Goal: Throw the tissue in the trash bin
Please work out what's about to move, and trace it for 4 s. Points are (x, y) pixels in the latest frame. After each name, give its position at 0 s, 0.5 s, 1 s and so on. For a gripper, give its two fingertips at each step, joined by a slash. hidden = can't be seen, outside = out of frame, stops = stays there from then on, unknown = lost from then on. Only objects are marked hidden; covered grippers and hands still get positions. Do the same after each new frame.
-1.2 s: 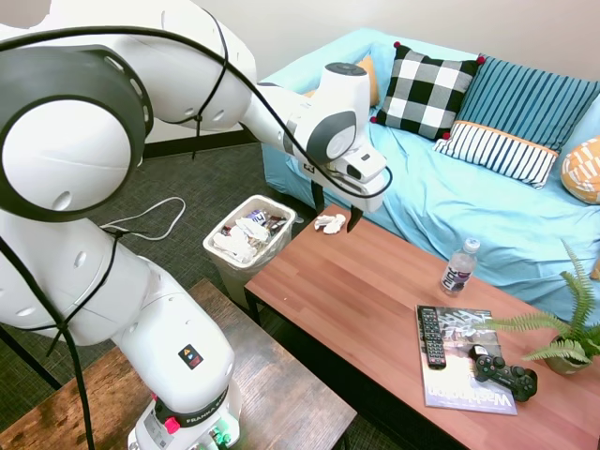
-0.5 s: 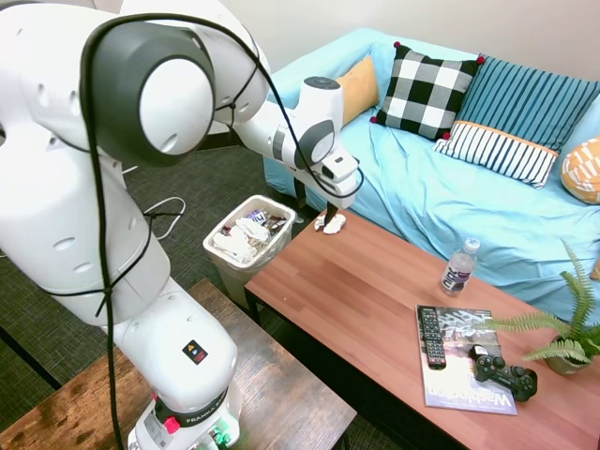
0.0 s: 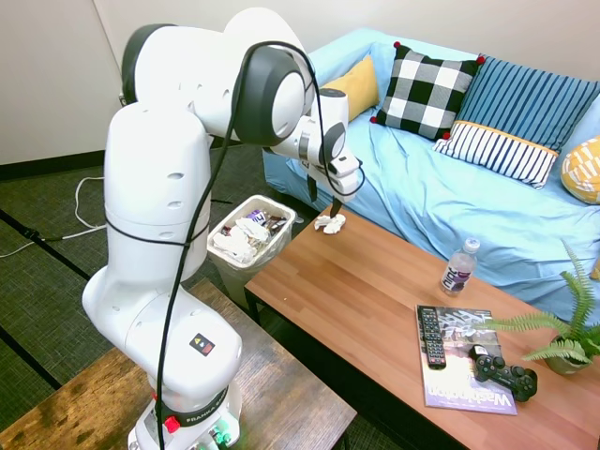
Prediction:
crumpled white tissue: (330, 223) (330, 223) (330, 222) (329, 219) (328, 220) (322, 219) (270, 194) (252, 198) (249, 201)
white robot gripper with black fingers: (314, 201)/(332, 217) (323, 209)/(338, 226) (329, 215)/(341, 232) (328, 217)/(339, 234) (329, 221)/(336, 230) (322, 219)/(326, 224) (271, 194)/(275, 199) (253, 196)/(256, 202) (249, 196)/(254, 204)

